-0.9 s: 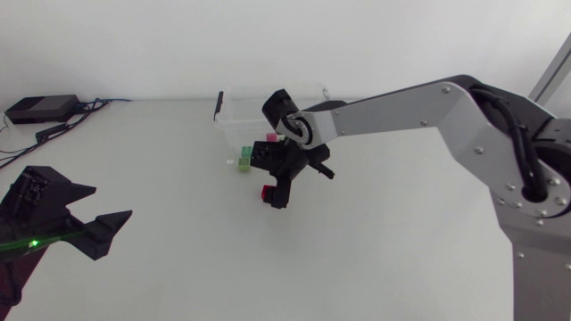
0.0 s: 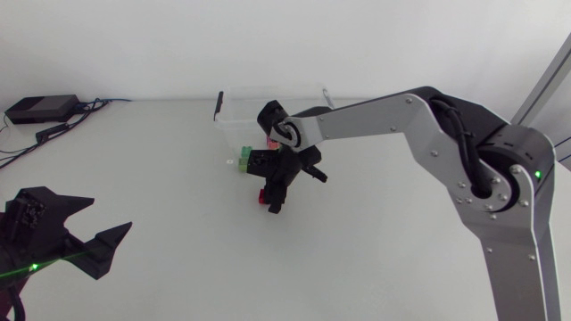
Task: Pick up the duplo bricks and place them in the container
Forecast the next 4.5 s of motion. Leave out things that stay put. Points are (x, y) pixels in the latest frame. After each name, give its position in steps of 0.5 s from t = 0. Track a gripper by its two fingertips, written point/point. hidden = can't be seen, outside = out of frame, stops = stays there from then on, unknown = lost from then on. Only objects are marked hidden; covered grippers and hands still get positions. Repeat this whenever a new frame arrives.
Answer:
red duplo brick: (266, 196) (277, 169) (292, 120) (298, 93) (294, 94) (297, 128) (301, 150) stops
robot's left gripper: (98, 204)/(136, 230) (80, 196)/(126, 217) (66, 193)/(116, 206) (48, 193)/(102, 200) (41, 196)/(95, 197) (50, 204)/(99, 201) (41, 204)/(91, 197) (39, 185)/(93, 184) (61, 193)/(114, 197) (67, 195)/(118, 199)
robot's right gripper: (267, 206)/(269, 196) (281, 191)/(283, 180) (287, 133)/(293, 122) (298, 94)/(307, 86) (292, 99)/(301, 92) (295, 93)/(321, 76) (369, 54)/(416, 36) (443, 103)/(502, 88) (465, 132)/(533, 121) (460, 167)/(519, 161)

